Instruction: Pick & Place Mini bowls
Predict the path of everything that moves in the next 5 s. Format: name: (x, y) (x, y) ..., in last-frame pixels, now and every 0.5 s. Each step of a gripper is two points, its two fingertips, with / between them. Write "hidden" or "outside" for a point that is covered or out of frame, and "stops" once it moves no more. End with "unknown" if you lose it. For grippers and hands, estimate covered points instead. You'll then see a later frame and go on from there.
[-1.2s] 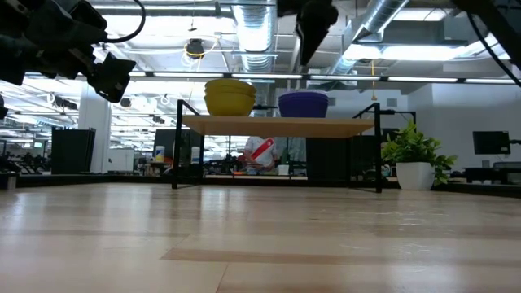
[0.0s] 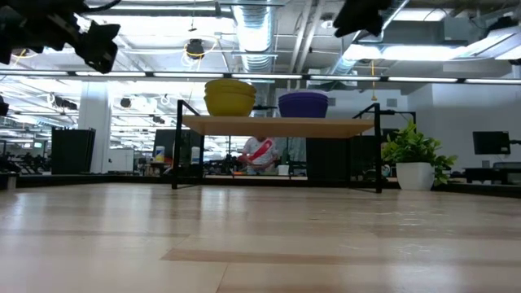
robot's left gripper: (125, 31)/(93, 2) (126, 31)/(94, 2) (126, 31)/(94, 2) (126, 30)/(94, 3) (126, 30)/(94, 4) (125, 27)/outside (126, 38)/(95, 15) stops
robot's right gripper: (333, 27)/(334, 35) (360, 33)/(360, 44) (387, 29)/(386, 41) (406, 42)/(405, 54) (420, 44)/(413, 57) (428, 26)/(418, 40) (428, 41)/(418, 54) stops

